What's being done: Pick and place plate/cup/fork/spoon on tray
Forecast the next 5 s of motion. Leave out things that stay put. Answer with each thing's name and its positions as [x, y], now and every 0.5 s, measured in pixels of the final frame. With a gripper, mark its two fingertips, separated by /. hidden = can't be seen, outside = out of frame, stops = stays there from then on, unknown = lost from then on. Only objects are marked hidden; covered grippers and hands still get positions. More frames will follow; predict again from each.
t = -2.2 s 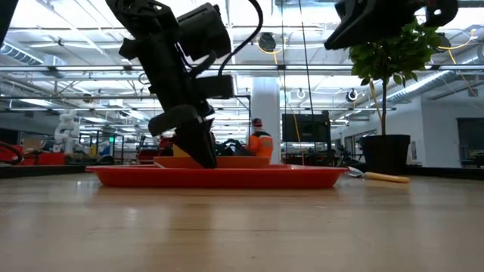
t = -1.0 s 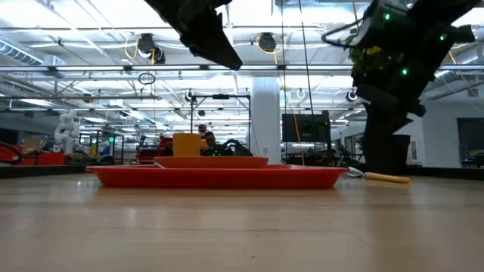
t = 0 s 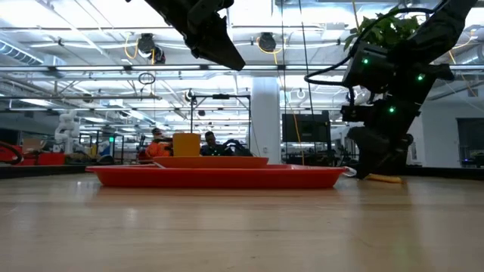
metal spoon with wooden handle: [372, 176] [371, 170] [371, 164] [344, 141] [302, 116] [244, 120] [208, 145] [205, 161] [210, 169] [210, 175] [210, 175]
robot's left gripper: [241, 68]/[243, 66] [241, 68]/[243, 66] [241, 68]/[243, 67] [240, 69]/[242, 67] [208, 62]/[208, 58] [196, 44]/[196, 40] [188, 44]/[189, 40] [189, 43]/[190, 39] [192, 41]/[192, 37] [193, 41]/[194, 37] [195, 39]/[196, 36]
robot's right gripper: [355, 184]/[362, 181] [357, 182]/[358, 181] [356, 172]/[357, 171] [331, 147]/[332, 148] [295, 108]/[295, 109] [239, 125]/[239, 126] [203, 160]/[203, 159] [209, 170]/[210, 170] [216, 178]/[216, 178] [212, 175]/[214, 174] [220, 146]/[221, 145]

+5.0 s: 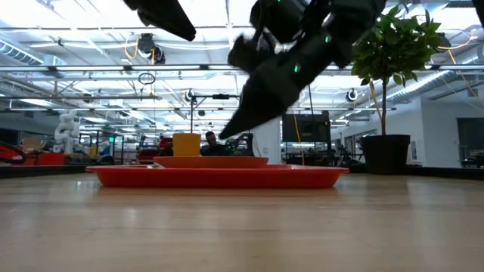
robot's left gripper: [195, 39]/[196, 36] [195, 45]/[196, 44] [194, 48]/[195, 46] [189, 42]/[188, 40] [186, 47]/[186, 47] [184, 44]/[184, 44] [184, 44]/[184, 44] [184, 44]/[184, 44] [183, 44]/[183, 44] [175, 66]/[175, 66] [151, 83]/[150, 83]
robot's right gripper: [220, 146]/[221, 145] [256, 78]/[254, 81] [305, 55]/[303, 57] [332, 78]/[331, 78] [348, 105]/[348, 105] [362, 92]/[362, 92] [370, 78]/[370, 78] [382, 65]/[382, 65] [387, 70]/[387, 70] [384, 77]/[384, 77] [384, 72]/[384, 72]

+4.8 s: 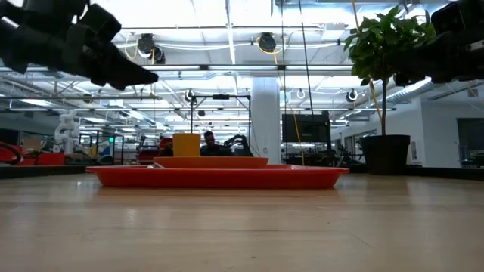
robot's left gripper: [159, 77]/[159, 76] [142, 86]/[142, 86] [140, 74]/[139, 74] [131, 63]/[131, 63] [123, 67]/[123, 67] [115, 69]/[114, 69] [114, 64]/[113, 63] [109, 60]/[108, 60] [108, 62]/[107, 61] [109, 51]/[109, 51] [111, 61]/[110, 61]

